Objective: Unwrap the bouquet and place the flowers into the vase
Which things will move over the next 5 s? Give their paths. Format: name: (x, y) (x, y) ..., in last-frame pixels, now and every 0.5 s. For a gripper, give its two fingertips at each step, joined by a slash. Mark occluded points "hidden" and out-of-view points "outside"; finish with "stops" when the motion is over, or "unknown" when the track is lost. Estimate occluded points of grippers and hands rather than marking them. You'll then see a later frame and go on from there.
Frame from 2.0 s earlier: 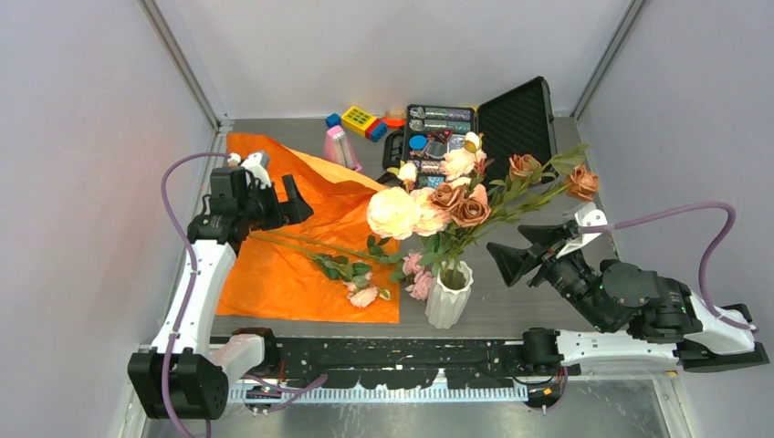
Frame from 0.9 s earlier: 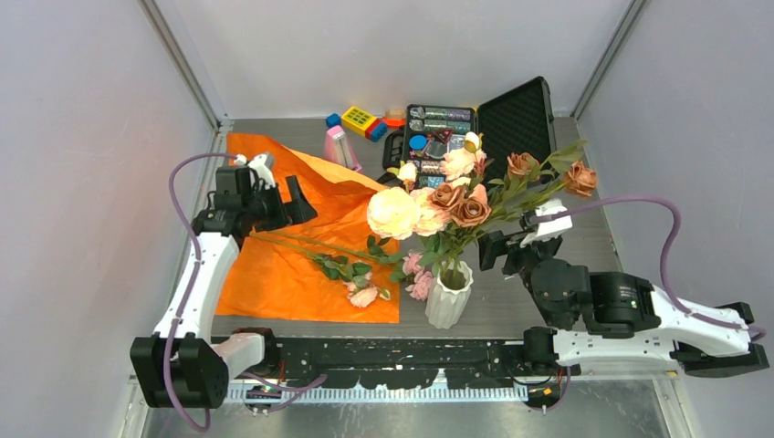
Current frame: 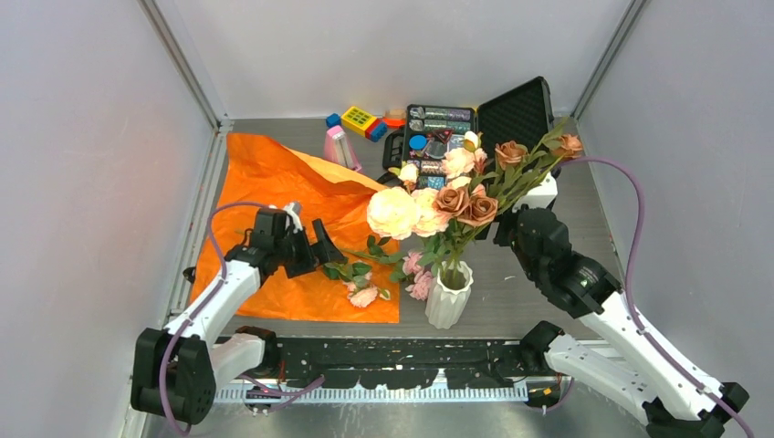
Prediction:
robot's left gripper: (315, 268)/(342, 256) (309, 269)/(334, 257) (308, 258)/(329, 247) (314, 251)/(324, 245) (321, 243)/(322, 242) (326, 211)/(327, 210) (319, 252)/(329, 242) (305, 244)/(328, 237) (326, 269)/(338, 263) (343, 250)/(344, 250) (353, 249)/(354, 249)
robot's right gripper: (477, 212)/(513, 211) (479, 197)/(509, 202) (475, 194)/(500, 200) (470, 192)/(493, 196) (469, 191)/(491, 194) (466, 192)/(487, 194) (467, 191)/(488, 194) (469, 189)/(491, 191) (467, 189)/(489, 191) (450, 192)/(469, 193) (437, 187)/(452, 186)

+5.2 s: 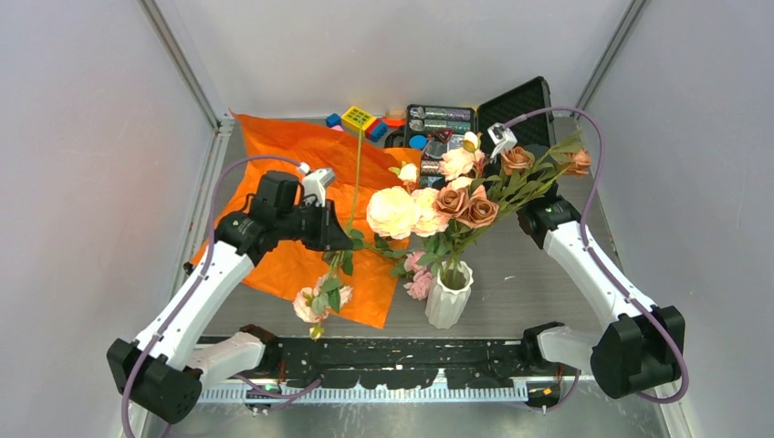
peach flower stem: (335, 254) (341, 257) (353, 251) (358, 246) (364, 217) (365, 188) (358, 176) (350, 164) (338, 153) (321, 145) (314, 138)
robot's left gripper: (351, 244)/(352, 245) (355, 246)/(356, 246) (375, 247)/(376, 247) (377, 248)/(378, 249) (363, 213)/(385, 217) (364, 183)/(382, 176) (377, 186)/(385, 172) (376, 172)/(379, 159) (373, 161)/(373, 158) (357, 153)/(357, 150) (349, 151)/(350, 149)
robot's right gripper: (435, 184)/(449, 184) (427, 181)/(438, 182) (413, 176)/(420, 180) (406, 175)/(406, 175) (413, 154)/(413, 154) (430, 133)/(430, 133) (433, 125)/(433, 125) (427, 131)/(428, 131) (424, 141)/(425, 141) (417, 170)/(420, 167) (417, 174)/(422, 171)

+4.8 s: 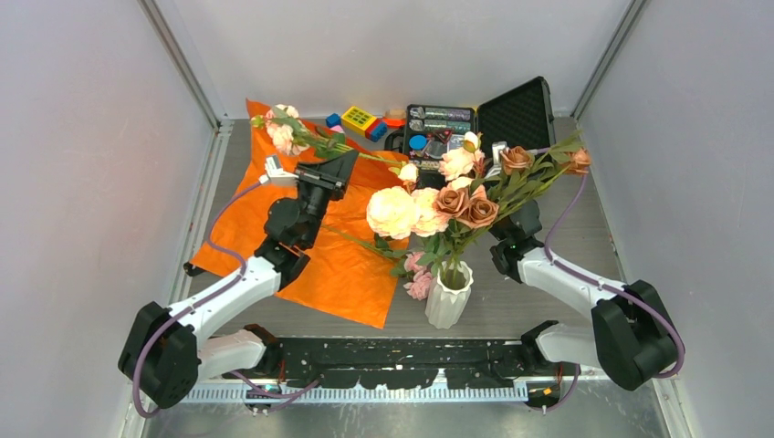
peach flower stem: (318, 143) (304, 127) (288, 118) (301, 128) (327, 153) (396, 181) (463, 205) (500, 197) (516, 197) (513, 203) (510, 209)
robot's left gripper: (354, 152)/(354, 150) (336, 146)/(337, 144) (330, 156)/(331, 156) (335, 189)/(336, 191) (344, 223)/(345, 225) (389, 237)/(389, 240) (436, 273)/(436, 277) (479, 261)/(478, 265) (482, 240)/(482, 243) (476, 237)/(476, 239) (473, 251)/(473, 254)
robot's right gripper: (417, 173)/(420, 171) (422, 182)/(429, 178) (440, 185)/(454, 181) (452, 185)/(470, 182) (457, 185)/(477, 183) (458, 180)/(479, 177) (458, 180)/(479, 177) (458, 180)/(478, 177) (457, 180)/(478, 176) (453, 183)/(474, 178) (452, 184)/(472, 179)

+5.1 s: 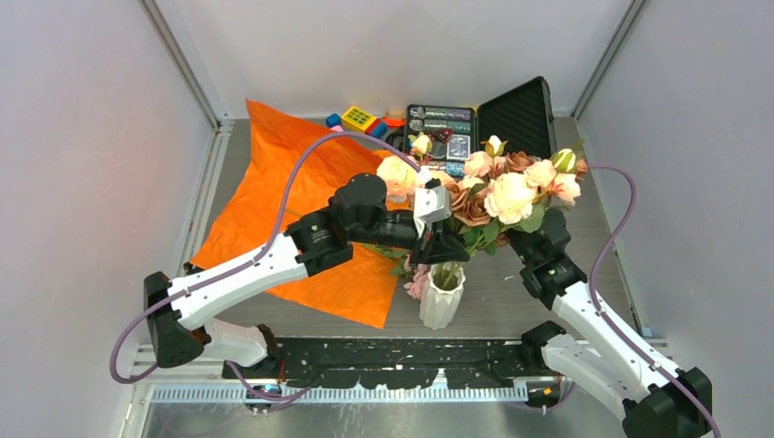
peach flower stem: (509, 211) (501, 227) (525, 265) (506, 283) stops
brown rose bunch: (505, 195) (505, 200) (518, 228) (507, 237) stops
robot's left gripper: (470, 253)/(470, 256) (462, 264)/(463, 267) (453, 260)/(455, 283) (438, 261)/(439, 296) (408, 247)/(415, 280) (369, 232)/(385, 251) (358, 247)/(373, 255) (347, 259)/(360, 251) (362, 254)/(374, 244) (370, 247)/(380, 236) (372, 249)/(381, 239)
robot's right gripper: (451, 184)/(472, 179) (451, 185)/(471, 179) (450, 185)/(471, 179) (450, 185)/(470, 180) (450, 185)/(470, 180) (452, 186)/(472, 180) (458, 188)/(479, 183) (466, 189)/(488, 186) stops

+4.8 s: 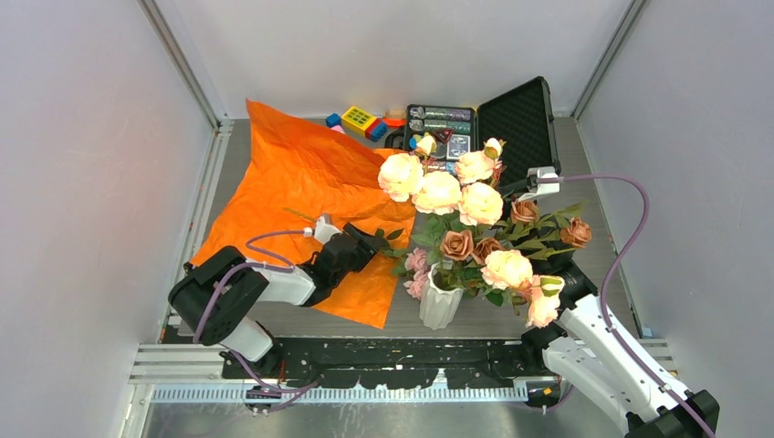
pink flower stem: (386, 255) (387, 253) (388, 244) (387, 231) (384, 214) (384, 211) (384, 212) (384, 213) (386, 218) (389, 225) (389, 233)
robot's left gripper: (372, 248)/(381, 237) (372, 247)/(379, 239) (377, 241)/(381, 237) (378, 221)/(378, 221) (370, 194)/(370, 193) (369, 190)/(369, 190) (371, 190)/(371, 189) (368, 193)/(372, 186) (339, 202)/(362, 197) (352, 213)/(376, 233) (365, 209)/(383, 237)
robot's right gripper: (467, 189)/(490, 186) (467, 189)/(490, 186) (467, 189)/(490, 186) (461, 198)/(483, 196) (439, 215)/(459, 213) (417, 213)/(426, 209) (403, 225)/(410, 221) (405, 224)/(406, 223) (406, 225)/(408, 225) (411, 231)/(413, 230) (411, 236)/(413, 236)

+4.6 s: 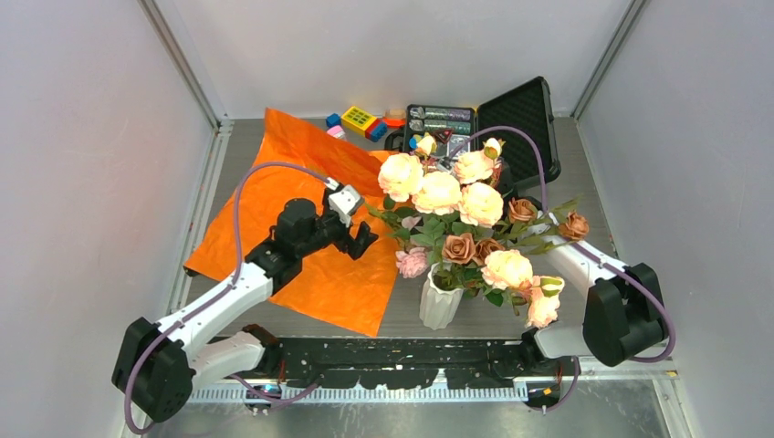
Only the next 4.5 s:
pink flower stem: (389, 227) (389, 235) (389, 242) (386, 238) (379, 228) (359, 204) (341, 182) (324, 168) (321, 161) (324, 155)
orange wrapping paper: (308, 224) (308, 224) (308, 224) (307, 225) (305, 226) (301, 229) (322, 239) stops
robot's left gripper: (356, 212)/(378, 235) (368, 209)/(384, 238) (378, 220)/(389, 242) (384, 234)/(385, 236) (380, 226)/(380, 228) (357, 210)/(358, 211) (350, 199)/(351, 200) (337, 183)/(338, 184) (362, 192)/(363, 193) (360, 186)/(361, 188)
robot's right gripper: (412, 234)/(414, 233) (410, 237)/(411, 236) (407, 244)/(409, 244) (405, 243)/(408, 243) (402, 229)/(415, 226) (417, 197)/(437, 200) (440, 184)/(463, 192) (449, 182)/(472, 191) (450, 184)/(474, 192) (452, 189)/(477, 196)

